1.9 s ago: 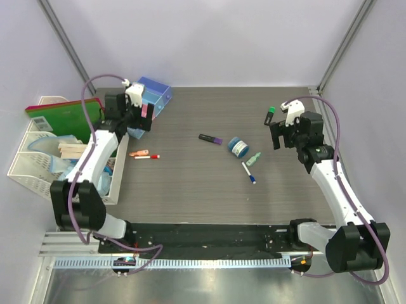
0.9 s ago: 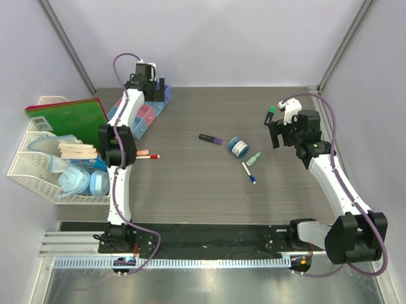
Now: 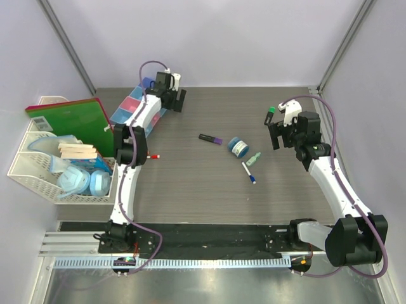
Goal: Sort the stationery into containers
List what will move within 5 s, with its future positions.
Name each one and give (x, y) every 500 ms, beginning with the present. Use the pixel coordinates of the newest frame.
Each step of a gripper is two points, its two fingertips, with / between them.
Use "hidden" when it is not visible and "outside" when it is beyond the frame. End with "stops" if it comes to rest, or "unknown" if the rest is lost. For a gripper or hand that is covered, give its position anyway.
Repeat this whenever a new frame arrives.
blue, pink and purple four-bin organizer: (142, 107) (162, 115) (165, 115) (167, 115) (167, 115) (167, 115) (168, 115) (172, 115) (176, 115) (180, 115) (184, 116)
robot's left gripper: (165, 105)/(181, 110) (189, 117)/(203, 124) (185, 105)/(201, 114) (184, 92)/(201, 99) (180, 95)/(196, 101) (179, 91)/(196, 97) (178, 83)/(194, 90) (182, 89)/(197, 96) (195, 98)/(209, 107) (204, 107)/(218, 116) (158, 75)/(175, 80)
robot's right gripper: (274, 138)/(296, 130) (274, 138)/(296, 131) (274, 138)/(296, 130) (274, 138)/(296, 131) (274, 139)/(296, 131) (274, 140)/(296, 132) (274, 140)/(295, 132) (274, 140)/(295, 132) (274, 140)/(295, 132) (272, 140)/(294, 133) (261, 137)/(280, 128)

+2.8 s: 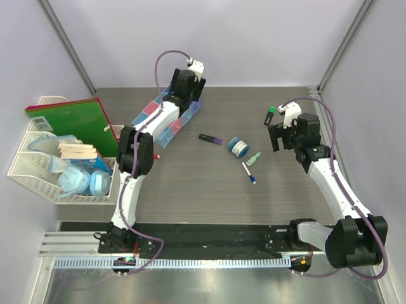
blue, pink and purple four-bin organizer: (167, 115) (171, 115) (175, 115) (179, 115) (183, 116) (187, 116) (190, 116) (194, 116) (198, 116) (202, 116) (204, 116)
robot's left gripper: (177, 84)/(194, 90) (180, 89)/(195, 96) (189, 93)/(203, 101) (203, 106)/(217, 116) (186, 86)/(202, 94) (134, 93)/(147, 96) (141, 117)/(150, 120) (150, 115)/(158, 118) (158, 108)/(166, 112) (161, 103)/(169, 107) (158, 106)/(169, 110)
robot's right gripper: (274, 139)/(296, 132) (274, 140)/(295, 132) (274, 140)/(295, 132) (273, 140)/(295, 132) (265, 144)/(285, 135) (256, 117)/(276, 110) (237, 117)/(256, 110) (236, 121)/(254, 115) (239, 121)/(257, 115) (240, 123)/(258, 115) (229, 126)/(241, 111)

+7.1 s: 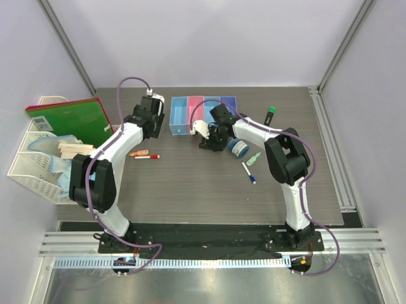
black highlighter with purple cap: (210, 146) hidden hidden hidden hidden hidden hidden (184, 117) (176, 108) hidden hidden
robot's left gripper: (136, 127)/(151, 132) (174, 137)/(184, 142) (191, 141)/(194, 147) (193, 146)/(194, 150) (193, 146)/(194, 150) (195, 146)/(195, 147) (196, 148)/(196, 148) (190, 133)/(191, 133) (175, 108)/(176, 109) (178, 119)/(180, 120) (174, 117)/(184, 120)
robot's right gripper: (214, 150)/(214, 146) (219, 153)/(220, 148) (217, 148)/(218, 143) (211, 149)/(212, 144) (208, 150)/(209, 145) (204, 149)/(206, 144) (202, 150)/(205, 139) (217, 127)/(227, 114) (249, 119)/(260, 110) (261, 112)/(273, 107) (269, 107)/(281, 105)

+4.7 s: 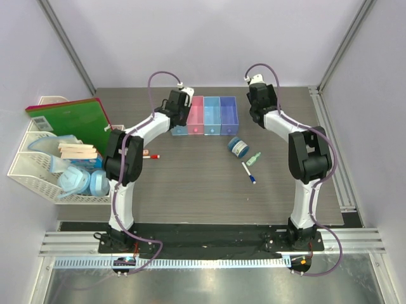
black highlighter with green cap: hidden (270, 116) (266, 116) (265, 118) (260, 115) (227, 98) (193, 106) (181, 105) (178, 109) (177, 110) (176, 118)
robot's left gripper: (177, 118)/(183, 120) (174, 117)/(184, 120) (171, 110)/(181, 113) (167, 114)/(178, 118) (152, 116)/(163, 119) (144, 134)/(155, 136) (140, 136)/(152, 140) (142, 145)/(153, 150) (143, 148)/(153, 153) (141, 148)/(155, 154) (142, 137)/(156, 143)
robot's right gripper: (264, 105)/(277, 101) (269, 113)/(280, 111) (262, 116)/(271, 115) (263, 119)/(267, 119) (260, 115)/(264, 116) (225, 97)/(229, 97) (191, 107)/(195, 106) (178, 106)/(181, 106) (175, 112)/(178, 112) (173, 112)/(179, 110) (184, 110)/(190, 107)

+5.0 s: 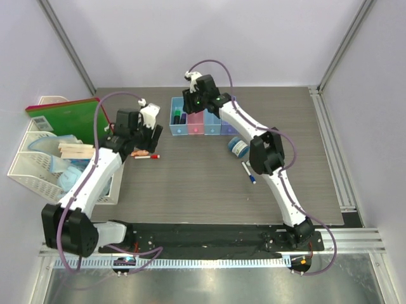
blue, pink and purple four-bin organizer: (204, 115) (204, 115) (204, 115) (205, 116) (211, 118) (214, 122) (216, 125) stops
black highlighter with purple cap: (183, 119) (183, 119) (183, 119) hidden hidden hidden hidden hidden (194, 131) hidden hidden
black highlighter with green cap: (176, 118) (176, 118) (176, 118) hidden hidden hidden hidden hidden (188, 130) hidden hidden
robot's left gripper: (142, 137)/(156, 143) (156, 111)/(169, 116) (166, 111)/(178, 117) (173, 115)/(184, 121) (180, 117)/(191, 123) (183, 122)/(194, 129) (184, 126)/(195, 133) (184, 124)/(197, 133) (177, 117)/(190, 126) (177, 140)/(188, 149) (176, 142)/(187, 151)
robot's right gripper: (184, 110)/(191, 107) (232, 97)/(241, 95) (230, 110)/(238, 108) (232, 117)/(239, 114) (238, 126)/(244, 124) (241, 131)/(247, 128) (242, 131)/(249, 129) (242, 116)/(251, 113) (247, 141)/(256, 137) (241, 153)/(251, 145) (236, 161)/(246, 153)

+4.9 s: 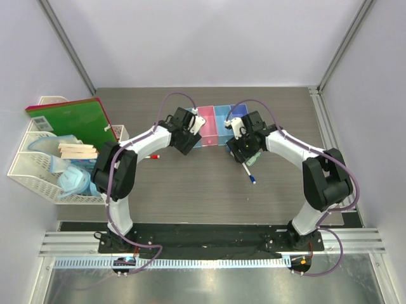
robot's left gripper: (176, 142)/(187, 151) (175, 142)/(185, 151) (174, 140)/(185, 149) (173, 137)/(183, 146) (172, 136)/(182, 145) (171, 135)/(182, 144) (191, 143)/(199, 153) (210, 143)/(209, 153) (213, 143)/(211, 152) (213, 143)/(211, 153) (211, 147)/(209, 156)
robot's right gripper: (236, 161)/(246, 153) (235, 161)/(246, 152) (235, 158)/(246, 148) (235, 153)/(247, 144) (234, 153)/(244, 144) (233, 153)/(243, 144) (234, 155)/(243, 143) (237, 157)/(244, 143) (230, 159)/(237, 143) (222, 162)/(228, 147) (220, 160)/(226, 144)

